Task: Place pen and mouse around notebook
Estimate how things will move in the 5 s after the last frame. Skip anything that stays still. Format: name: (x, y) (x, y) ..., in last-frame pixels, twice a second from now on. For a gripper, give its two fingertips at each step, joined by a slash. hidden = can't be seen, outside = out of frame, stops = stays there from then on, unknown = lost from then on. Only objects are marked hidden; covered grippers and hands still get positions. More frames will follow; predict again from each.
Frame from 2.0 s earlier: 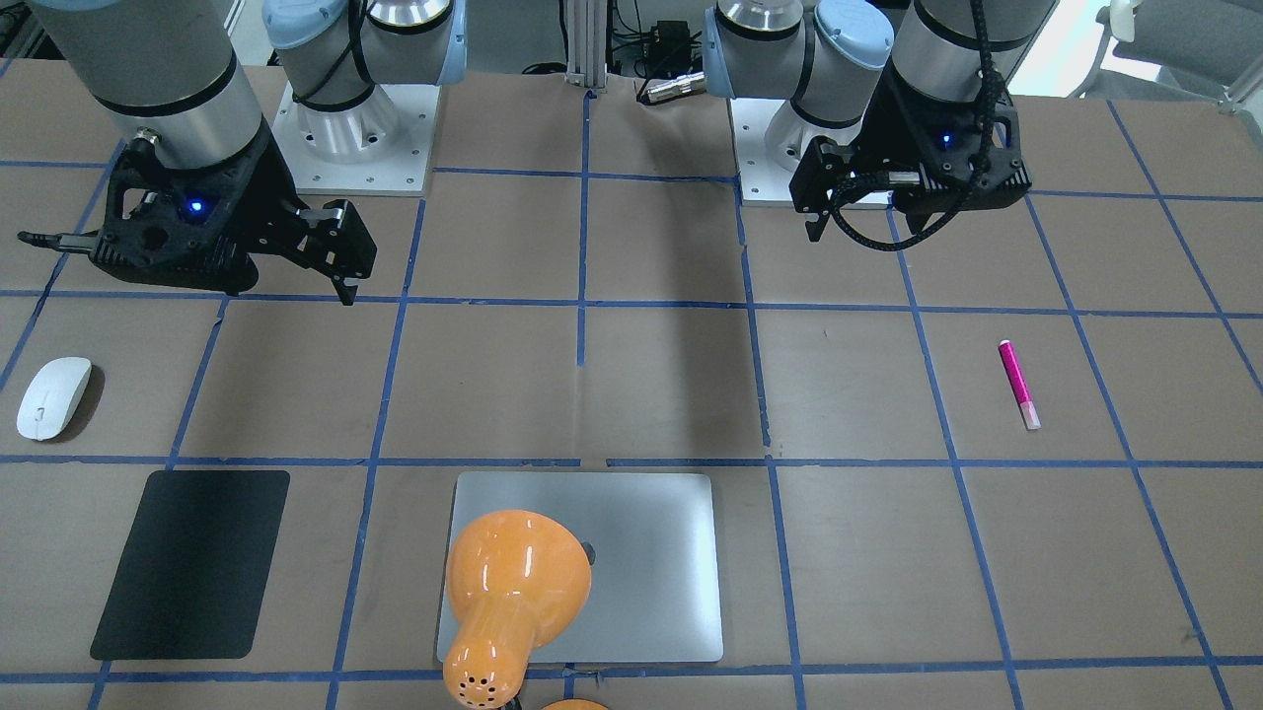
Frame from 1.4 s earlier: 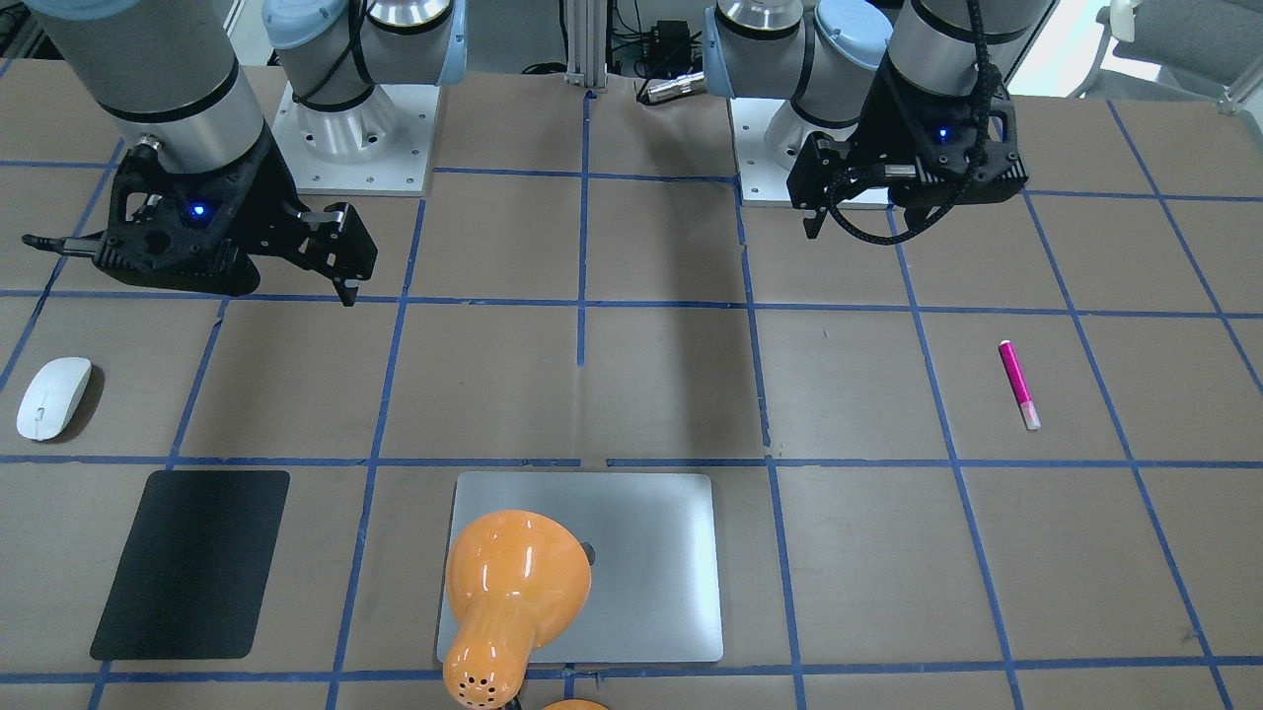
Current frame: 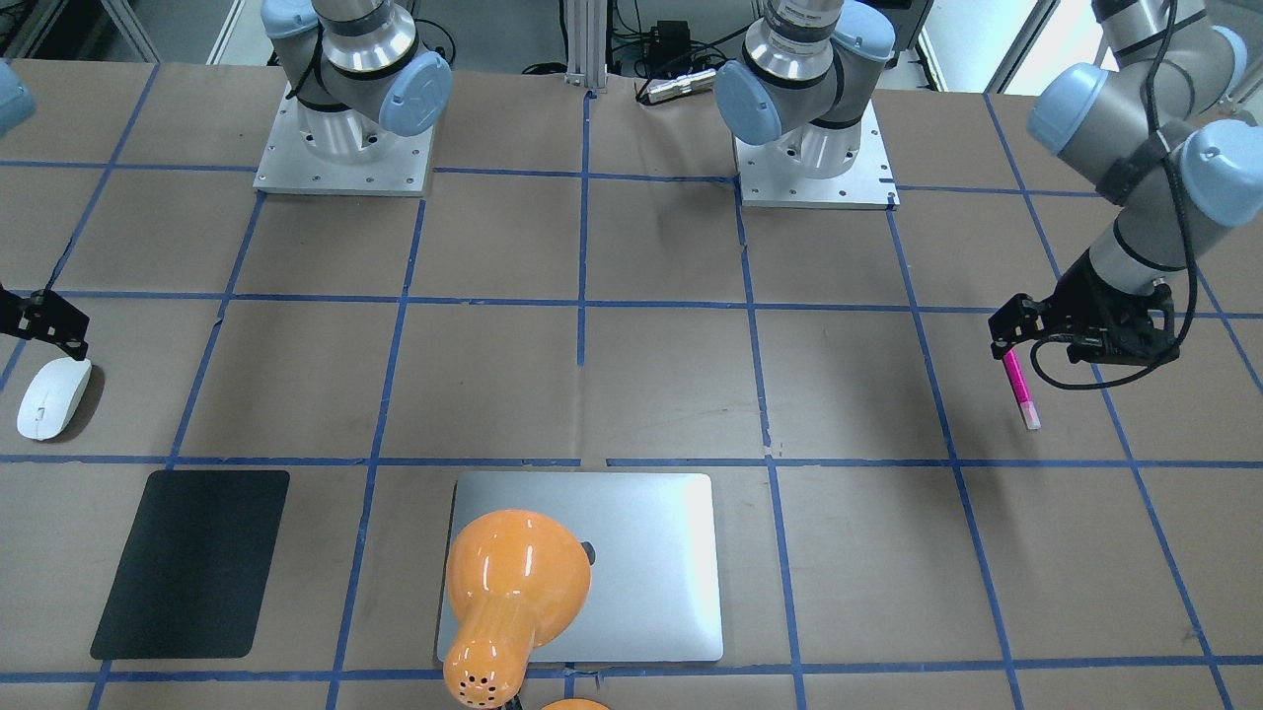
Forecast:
pink pen: (1018, 385) (1018, 385) (1016, 385) (989, 385) (961, 385) (923, 384) (795, 378) (716, 372) (637, 365) (582, 361) (582, 361)
white computer mouse: (53, 396) (53, 396) (52, 399) (42, 421) (31, 444) (36, 472) (156, 543) (166, 549) (175, 556) stops
robot's left gripper: (1063, 357)/(994, 354) (1047, 385)/(986, 382) (1043, 390)/(989, 389) (1021, 392)/(1004, 392) (1014, 388)/(1004, 389) (933, 390)/(925, 394) (805, 382)/(799, 389) (683, 351)/(679, 360) (612, 355)/(610, 365) (590, 358)/(588, 369) (595, 350)/(583, 385)
robot's right gripper: (81, 353)/outside (95, 368)/(20, 370) (99, 380)/(27, 382) (97, 383)/(31, 386) (55, 393)/(2, 394) (73, 444)/(14, 444) (190, 522)/(134, 521) (209, 539)/(155, 539) (213, 550)/(133, 550) (200, 515)/(102, 519) (265, 366)/(156, 367)

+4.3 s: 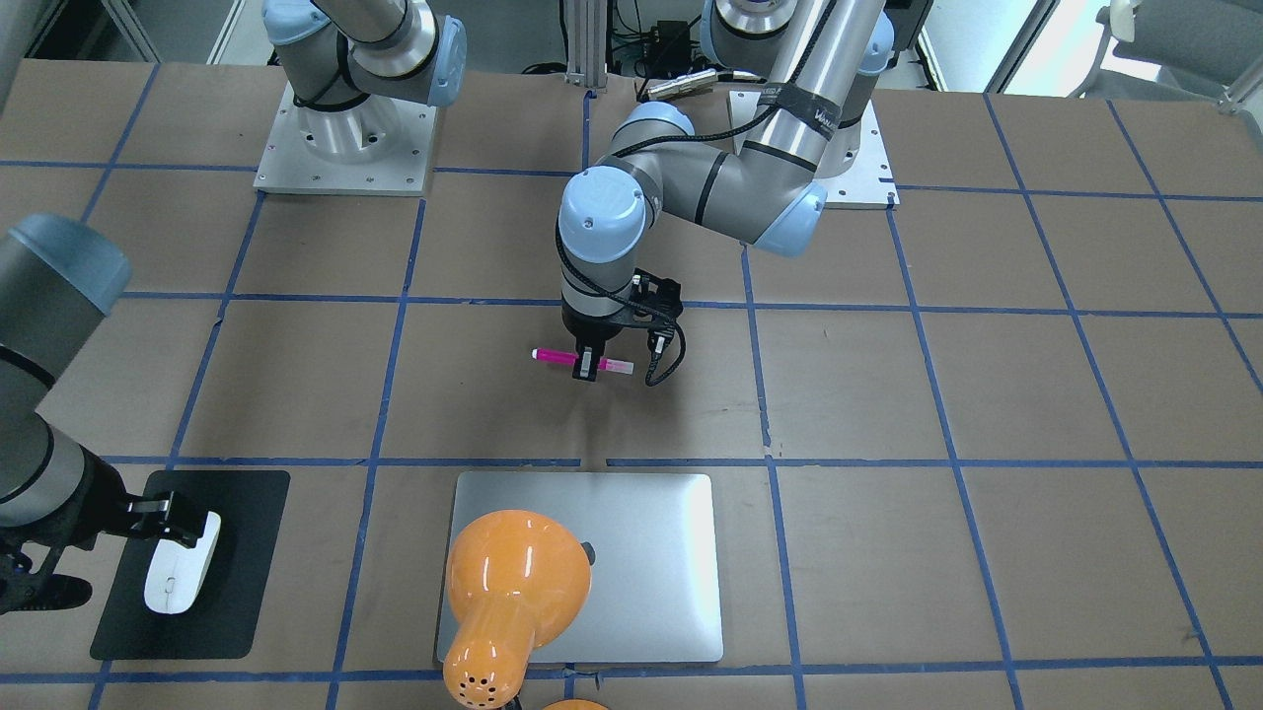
robot's left gripper: (592, 358)/(590, 368) (590, 358)/(587, 376) (636, 320)/(588, 365) (755, 289)/(677, 302) (865, 254)/(778, 252) (894, 236)/(804, 233) (896, 233)/(807, 231) (897, 234)/(807, 231) (897, 230)/(808, 228) (900, 239)/(810, 239) (902, 252)/(810, 254)
robot's right gripper: (193, 537)/(100, 538) (244, 425)/(138, 428) (309, 276)/(194, 278) (322, 283)/(211, 281) (332, 294)/(222, 293) stops

